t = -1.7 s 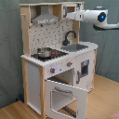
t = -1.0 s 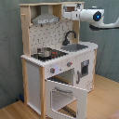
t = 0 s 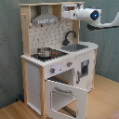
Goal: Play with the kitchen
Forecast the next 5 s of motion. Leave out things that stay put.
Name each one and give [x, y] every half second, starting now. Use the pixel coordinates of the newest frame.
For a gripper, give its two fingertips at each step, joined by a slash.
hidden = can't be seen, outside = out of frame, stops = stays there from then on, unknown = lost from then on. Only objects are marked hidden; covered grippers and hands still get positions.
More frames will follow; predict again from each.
white toy microwave door: [72, 11] [72, 11] [73, 11] [74, 11] [75, 11] [76, 11] stops
white robot gripper: [62, 15]/[64, 14] [63, 15]/[65, 14] [64, 15]/[66, 14] [67, 15]/[69, 14] [69, 15]/[71, 14] [72, 15]/[73, 14] [73, 15]/[75, 14] [74, 12]/[77, 11] [78, 5]/[81, 4] [82, 0]/[84, 0] outside

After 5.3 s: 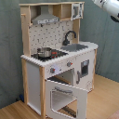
white robot gripper: outside outside outside outside [86, 0]/[89, 0] [83, 0]/[87, 0] [81, 0]/[85, 0] [78, 0]/[82, 0] [76, 0]/[79, 1] [72, 2]/[75, 2] [68, 3]/[71, 3]

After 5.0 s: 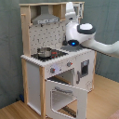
white toy microwave door: [77, 11] [77, 11] [77, 11] [77, 11] [77, 11] [77, 11] [77, 11] [77, 11] [77, 11] [81, 12] [84, 12]
white robot gripper: [68, 3]/[71, 3] [64, 3]/[67, 3] [60, 3]/[63, 3] [59, 3]/[62, 3] [59, 3]/[62, 3] [58, 2]/[61, 2] [59, 2]/[62, 2] [65, 0]/[68, 0] [71, 0]/[73, 0] [78, 0]/[80, 0] [83, 0]/[85, 0]

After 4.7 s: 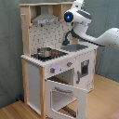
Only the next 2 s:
white toy microwave door: [82, 12] [85, 12] [88, 12] [90, 12] [91, 12]
white robot gripper: [80, 0]/[82, 0] [84, 0]/[87, 1] [89, 0]/[91, 1] [93, 0]/[95, 1] [94, 0]/[97, 0]

